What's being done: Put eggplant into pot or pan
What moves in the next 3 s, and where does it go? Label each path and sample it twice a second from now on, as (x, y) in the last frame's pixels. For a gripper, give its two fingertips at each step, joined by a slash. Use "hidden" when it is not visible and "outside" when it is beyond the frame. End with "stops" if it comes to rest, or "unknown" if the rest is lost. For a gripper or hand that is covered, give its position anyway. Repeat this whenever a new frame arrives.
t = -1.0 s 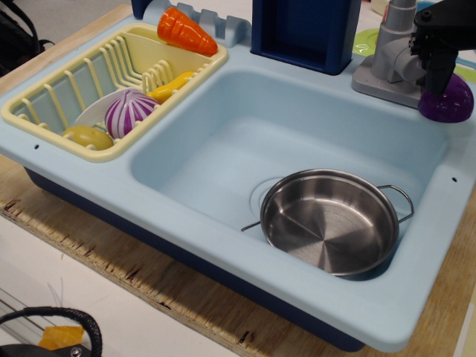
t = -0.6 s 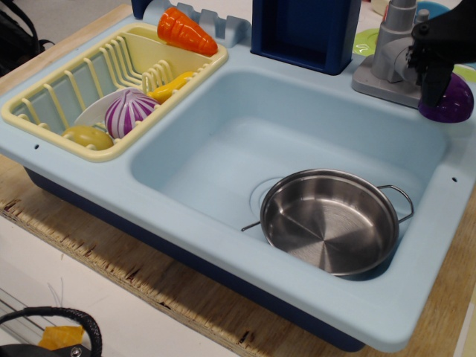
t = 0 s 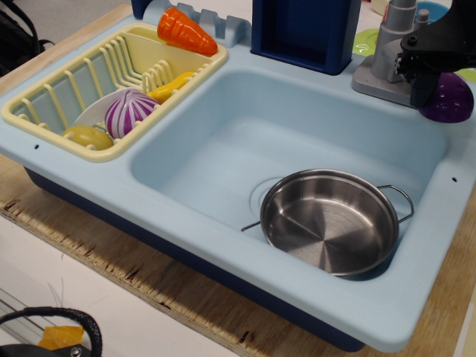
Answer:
purple toy eggplant: (443, 94) (445, 94) (447, 105) (442, 132) (399, 152) (359, 152) (334, 180)
black robot gripper: (417, 106)/(475, 88) (415, 117)/(475, 100) (417, 127)/(475, 112) (415, 155)/(475, 140) (375, 179)/(440, 163) (338, 180)/(404, 163) (312, 183)/(381, 164)

